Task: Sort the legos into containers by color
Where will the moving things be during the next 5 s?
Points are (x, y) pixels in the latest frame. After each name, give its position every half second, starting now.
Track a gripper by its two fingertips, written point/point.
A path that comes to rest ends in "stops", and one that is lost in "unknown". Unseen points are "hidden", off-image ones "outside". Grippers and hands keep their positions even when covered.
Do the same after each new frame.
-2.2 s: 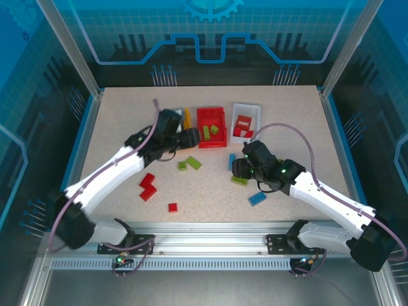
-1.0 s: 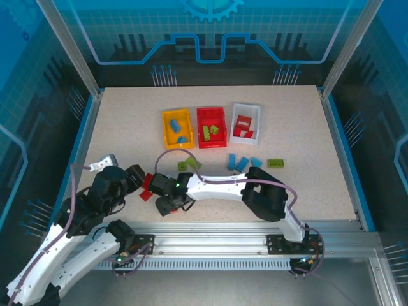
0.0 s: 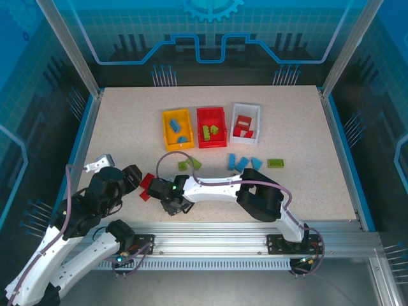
narrow blue brick: (231, 162) (231, 162) (231, 162) (231, 162) (231, 162) (231, 162) (231, 162) (215, 155) hidden hidden (170, 126)
robot's left gripper: (123, 177)/(136, 169) (172, 163)/(184, 158) (211, 156)/(224, 154) (210, 159)/(224, 157) (214, 158)/(228, 157) (225, 158)/(239, 159) (227, 160)/(233, 161) (213, 153)/(218, 153) (176, 123)/(181, 121) (177, 121)/(187, 117) (172, 135)/(183, 131)
robot's right gripper: (174, 208)/(179, 205) (226, 147)/(232, 146) (243, 126)/(249, 126) (240, 126)/(252, 127) (241, 144)/(255, 143) (255, 173)/(270, 172) (254, 175)/(268, 175) (247, 175)/(260, 174) (212, 173)/(224, 168) (206, 166)/(219, 161) (202, 174)/(215, 166)

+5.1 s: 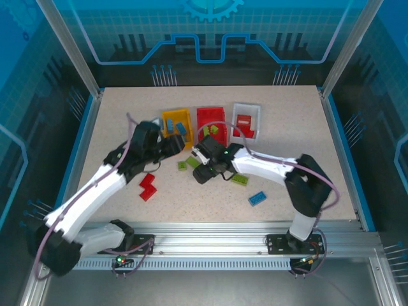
smooth green brick: (193, 163) hidden hidden hidden hidden (208, 124) (208, 124) (208, 124) (208, 124) hidden hidden
robot's left gripper: (170, 146)/(181, 141) (148, 172)/(159, 166) (148, 173)/(159, 166) (171, 158)/(181, 152) (193, 147)/(205, 144) (183, 152)/(197, 148) (142, 174)/(157, 167) (155, 177)/(170, 170) (172, 167)/(188, 163) (184, 167)/(190, 166) (210, 132)/(217, 131)
robot's right gripper: (199, 175)/(212, 166) (192, 171)/(202, 162) (195, 167)/(200, 163) (209, 136)/(215, 133) (205, 125)/(214, 124) (207, 123)/(218, 121) (186, 182)/(196, 173) (193, 184)/(205, 177) (203, 182)/(218, 175) (209, 180)/(224, 174) (240, 162)/(254, 162)

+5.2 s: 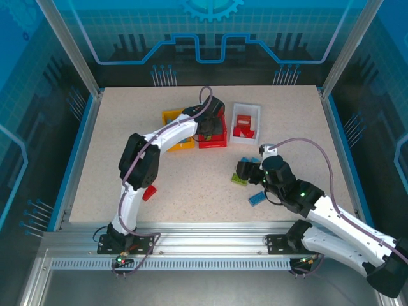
rectangular red brick: (148, 193) (148, 193) (148, 193) hidden hidden hidden hidden hidden (243, 121) stops
robot's left gripper: (210, 131)/(217, 130) (199, 131)/(212, 130) (131, 152)/(145, 146) (106, 175)/(120, 167) (106, 175)/(120, 167) (115, 171)/(130, 164) (184, 157)/(198, 154) (226, 153)/(240, 153) (233, 152)/(247, 153) (240, 151)/(255, 153) (249, 162)/(262, 168)
robot's right gripper: (240, 163)/(255, 164) (231, 170)/(246, 167) (164, 191)/(176, 181) (138, 202)/(155, 186) (142, 201)/(155, 188) (161, 195)/(171, 184) (229, 129)/(241, 123) (238, 113)/(249, 106) (237, 121)/(251, 113) (247, 100)/(263, 95) (271, 132)/(291, 135)

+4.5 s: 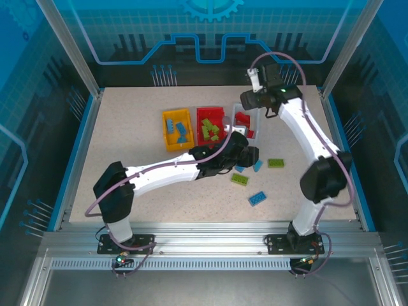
studded blue brick: (257, 198) (257, 198) (257, 198) hidden hidden hidden hidden (171, 136) stops
robot's left gripper: (240, 151)/(254, 153) (249, 162)/(262, 168) (252, 188)/(263, 199) (253, 195)/(259, 202) (241, 178)/(247, 182) (181, 134)/(188, 133) (173, 130)/(180, 130) (170, 131)/(182, 131) (131, 133)/(145, 127) (112, 154)/(125, 147) (112, 159)/(125, 152)
robot's right gripper: (246, 100)/(263, 95) (271, 131)/(290, 134) (293, 159)/(312, 166) (291, 161)/(309, 168) (275, 158)/(291, 162) (210, 163)/(227, 156) (199, 156)/(217, 149) (199, 157)/(217, 150) (167, 179)/(185, 176) (139, 180)/(158, 181) (138, 181)/(156, 183)

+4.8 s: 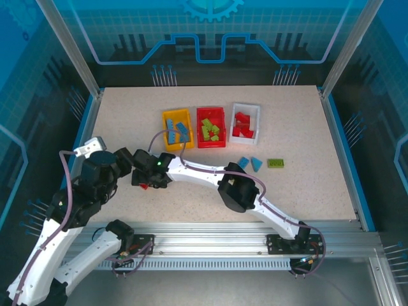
rectangular red brick: (147, 181) (147, 181) (150, 182) hidden hidden (247, 119) (247, 122) (248, 126) stops
robot's left gripper: (112, 158)/(125, 151) (112, 159)/(125, 152) (115, 158)/(127, 152) (146, 155)/(158, 150) (207, 157)/(219, 154) (228, 153)/(240, 151) (228, 156)/(241, 155) (234, 159)/(247, 163) (237, 161)/(248, 168) (238, 163)/(243, 167) (191, 126)/(199, 127)
robot's right gripper: (138, 182)/(156, 183) (142, 180)/(156, 182) (154, 180)/(160, 181) (194, 152)/(200, 153) (246, 119)/(252, 120) (247, 115)/(253, 115) (244, 107)/(256, 108) (264, 119)/(278, 121) (270, 167)/(282, 171) (267, 169)/(278, 172) (219, 173)/(230, 169)

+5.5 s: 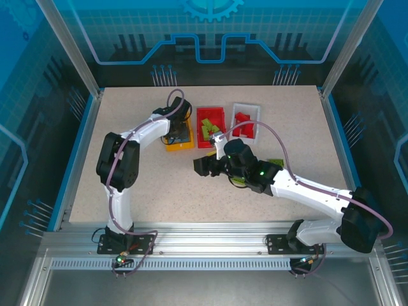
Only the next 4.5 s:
studded green brick: (275, 163) hidden (275, 163) (275, 163) (248, 148) (221, 132) hidden hidden hidden (210, 131)
robot's left gripper: (173, 135)/(180, 135) (171, 131)/(184, 130) (221, 151)/(235, 154) (239, 160)/(252, 165) (238, 160)/(250, 165) (187, 134)/(200, 131) (179, 133)/(191, 130) (186, 139)/(197, 136) (231, 154)/(245, 156) (248, 162)/(266, 168)
robot's right gripper: (195, 161)/(207, 155) (227, 154)/(242, 156) (277, 160)/(287, 173) (273, 153)/(279, 166) (275, 161)/(276, 164) (218, 118)/(222, 119) (206, 120)/(213, 121) (206, 114)/(217, 114) (261, 144)/(274, 147) (279, 164)/(294, 171)

